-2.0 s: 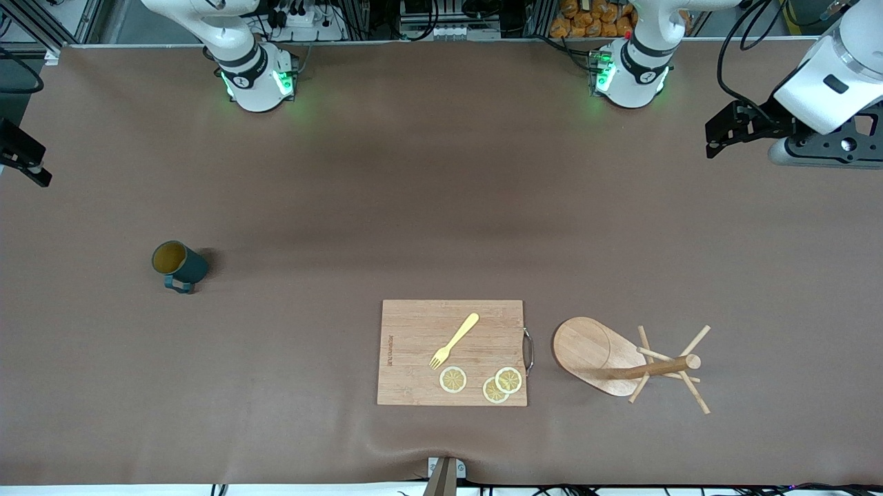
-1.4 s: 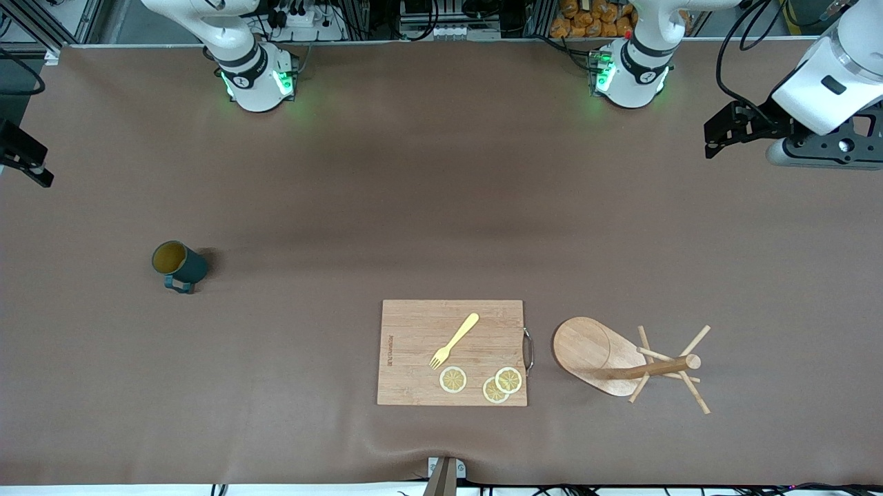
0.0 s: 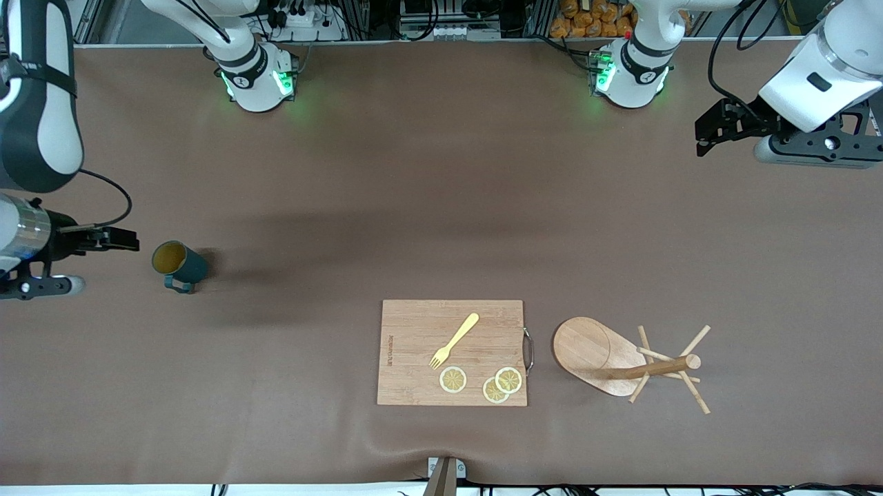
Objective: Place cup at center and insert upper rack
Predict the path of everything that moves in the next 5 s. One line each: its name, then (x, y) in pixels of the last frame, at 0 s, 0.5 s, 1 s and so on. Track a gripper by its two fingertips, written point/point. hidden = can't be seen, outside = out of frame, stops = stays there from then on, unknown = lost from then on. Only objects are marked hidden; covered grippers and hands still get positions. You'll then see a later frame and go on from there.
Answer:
dark teal mug: (179, 265) (179, 265) (179, 265) (179, 265) (180, 264) (185, 263) (194, 258) (249, 243) (319, 225) (380, 211) (432, 204)
robot's left gripper: (700, 152)/(761, 157) (702, 148)/(764, 154) (712, 147)/(774, 151) (708, 144)/(770, 148) (708, 143)/(770, 148) (708, 143)/(770, 147) (707, 141)/(768, 146) (706, 136)/(768, 140) (702, 139)/(763, 143) (688, 153)/(746, 159) (678, 150)/(737, 158)
robot's right gripper: (84, 249)/(134, 245) (120, 258)/(164, 254) (145, 258)/(183, 257) (177, 253)/(198, 252) (188, 254)/(201, 254) (195, 254)/(197, 254) (205, 250)/(207, 250) (261, 238)/(263, 238) (331, 220)/(333, 220) (401, 201)/(403, 202) (446, 216)/(447, 217)

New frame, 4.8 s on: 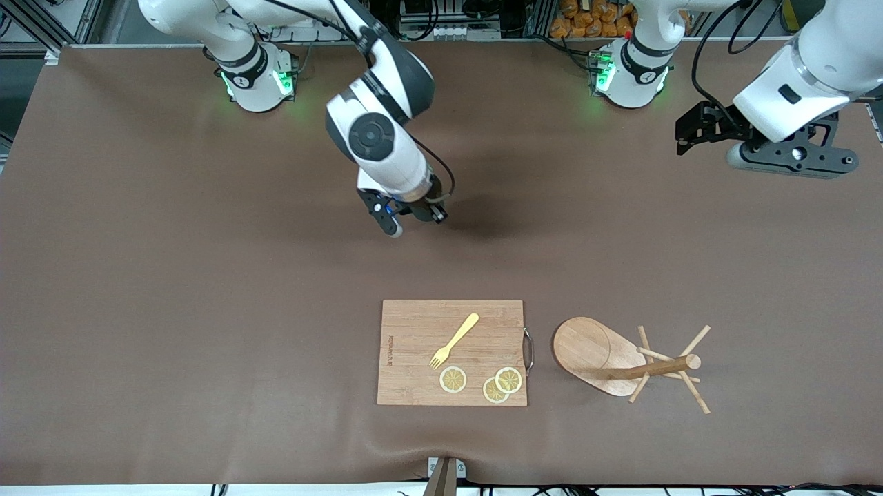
dark teal mug: (422, 205) (452, 201) (472, 199) stops
robot's left gripper: (680, 151)/(739, 158) (681, 150)/(739, 158) (684, 151)/(742, 158) (684, 151)/(743, 158) (685, 153)/(744, 160) (687, 156)/(746, 162) (676, 159)/(734, 167) (626, 163)/(682, 167) (531, 161)/(583, 161) (457, 170)/(503, 163) (420, 169)/(459, 157)
robot's right gripper: (435, 208)/(436, 209) (466, 213)/(467, 215) (485, 205)/(485, 207) (485, 211)/(486, 213) (482, 205)/(487, 218) (473, 187)/(487, 219) (445, 172)/(459, 212) (332, 170)/(366, 202) (224, 206)/(266, 229) (155, 216)/(198, 232) (69, 202)/(116, 205)

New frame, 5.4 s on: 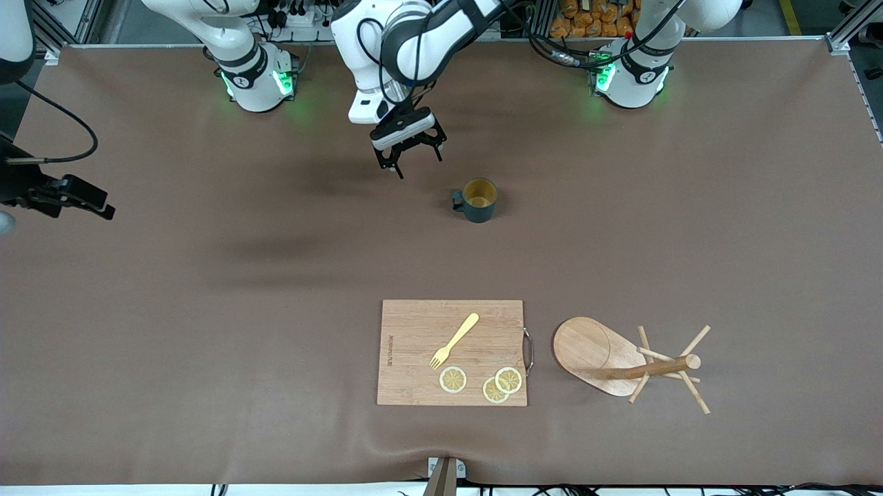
dark teal mug: (476, 200) (476, 200) (476, 200) (476, 200) (476, 200) (476, 200) (471, 204) (462, 208) (466, 216) (490, 233) (514, 256)
robot's left gripper: (403, 174)/(439, 158) (408, 187)/(440, 170) (418, 199)/(450, 184) (429, 204)/(459, 189) (424, 211)/(456, 198) (427, 218)/(459, 205) (439, 223)/(456, 216) (440, 224)/(442, 223) (440, 236)/(442, 235) (456, 257)/(458, 255) (470, 278)/(471, 276)
robot's right gripper: (61, 212)/(111, 214) outside/(63, 197) outside/(40, 195) outside/(50, 195) outside/(38, 193) stops

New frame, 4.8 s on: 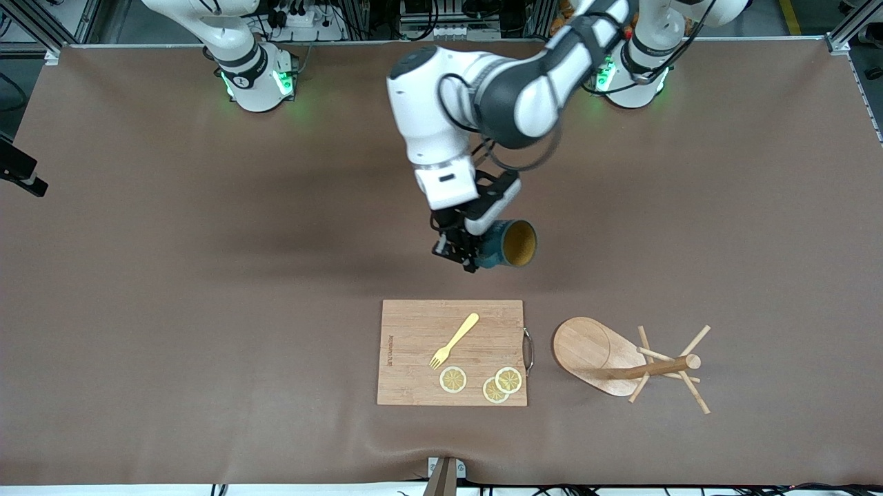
dark teal mug: (506, 244) (523, 270) (540, 296) (563, 323) (577, 333) (600, 321) (618, 314) (610, 311) (599, 311) (605, 323) (612, 335)
robot's left gripper: (470, 270)/(472, 268) (479, 294)/(480, 292) (518, 329)/(518, 326) (575, 369)/(574, 366) (577, 375)/(576, 372) (594, 365)/(593, 362) (614, 351)/(614, 348) (592, 343)/(592, 340) (576, 339)/(576, 337) (582, 359)/(582, 356) (602, 369)/(602, 366)

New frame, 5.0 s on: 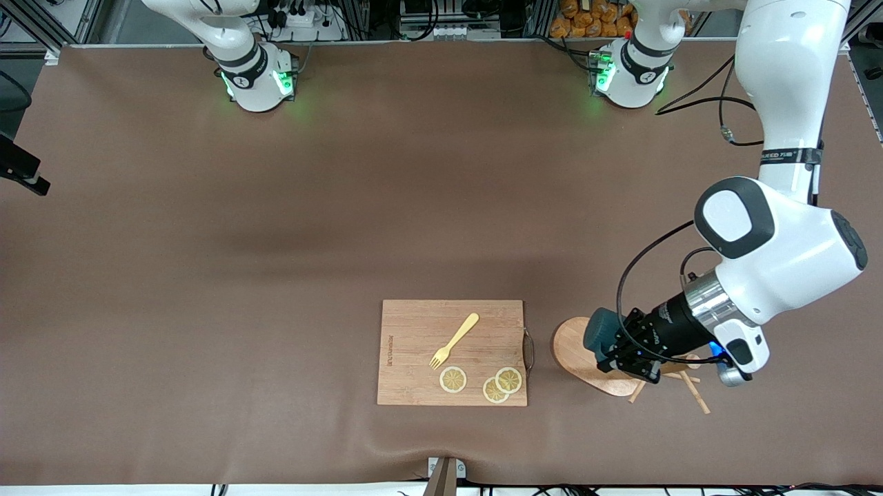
dark teal mug: (611, 335) (624, 339) (636, 343) (643, 344) (636, 343) stops
robot's left gripper: (601, 369)/(601, 366) (621, 375)/(621, 372) (624, 376)/(624, 373) (641, 380)/(640, 377) (646, 393)/(639, 363) (662, 397)/(651, 350) (670, 365)/(674, 321) (675, 319)/(698, 284) (703, 264)/(743, 244) (728, 213)/(776, 204) (745, 177)/(803, 180)

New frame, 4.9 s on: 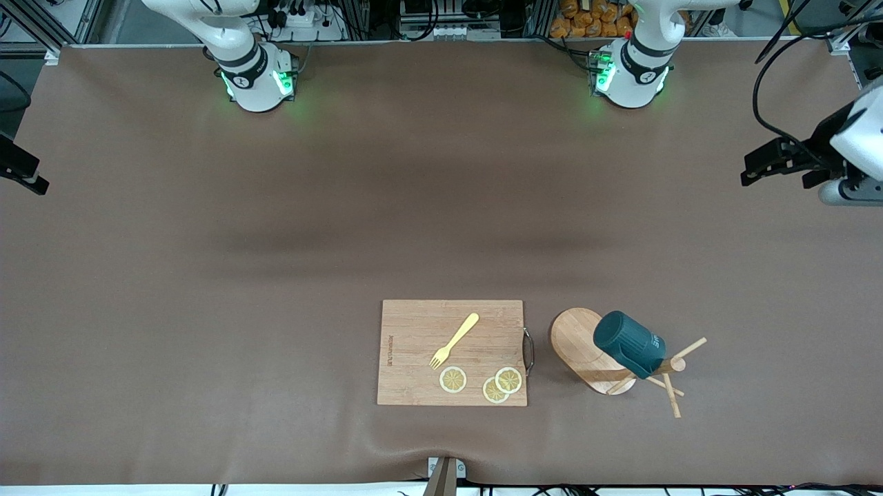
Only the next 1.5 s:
robot's left gripper: (744, 181)/(801, 183) (728, 150)/(788, 156) (732, 145)/(793, 150) (734, 144)/(795, 147)

